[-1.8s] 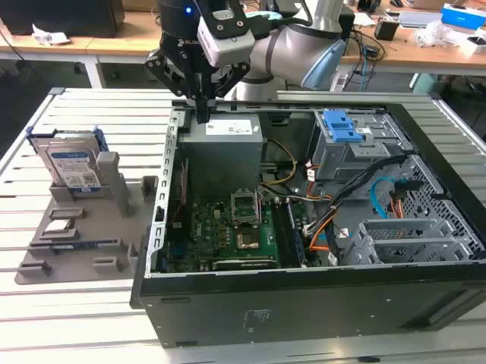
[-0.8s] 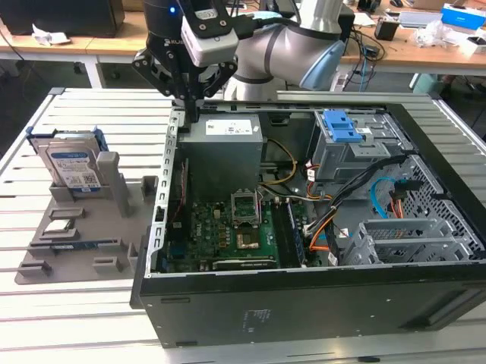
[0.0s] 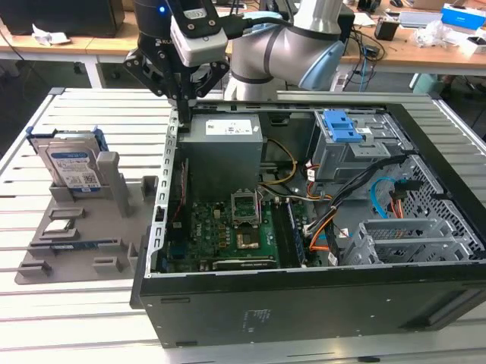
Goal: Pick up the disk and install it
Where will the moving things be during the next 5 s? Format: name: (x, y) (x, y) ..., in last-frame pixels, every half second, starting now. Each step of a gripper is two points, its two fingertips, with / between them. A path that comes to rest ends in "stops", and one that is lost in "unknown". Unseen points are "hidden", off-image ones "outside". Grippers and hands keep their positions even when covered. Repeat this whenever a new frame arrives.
black robot gripper: (182, 123)/(188, 122) (175, 123)/(180, 122) (167, 123)/(172, 122) (160, 123)/(166, 122) (152, 123)/(157, 122) (144, 123)/(149, 122) (136, 123)/(141, 122) (127, 123)/(133, 122) (118, 123)/(124, 122) (109, 123)/(115, 122) (99, 123)/(105, 122)

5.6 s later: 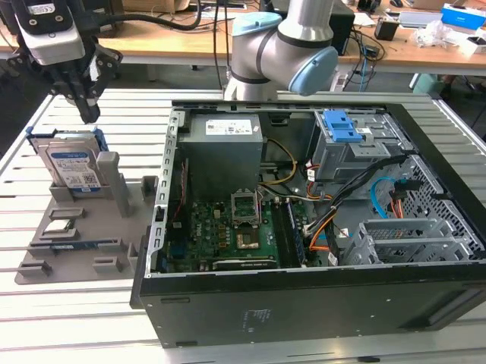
black robot gripper: (87, 123)/(93, 121) (79, 123)/(85, 122) (71, 123)/(77, 122) (63, 123)/(69, 122) (55, 124)/(61, 122) (49, 124)/(55, 122) (43, 124)/(49, 122) (36, 124)/(42, 122) (30, 123)/(36, 122) (21, 123)/(27, 121) (14, 123)/(20, 121)

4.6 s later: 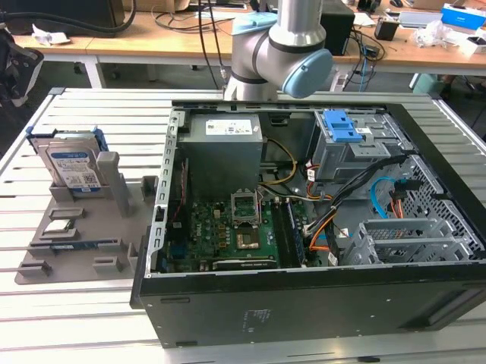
black robot gripper: (19, 123)/(25, 121) (12, 123)/(19, 121) (6, 123)/(12, 121) (1, 123)/(6, 121) outside outside outside outside outside outside outside

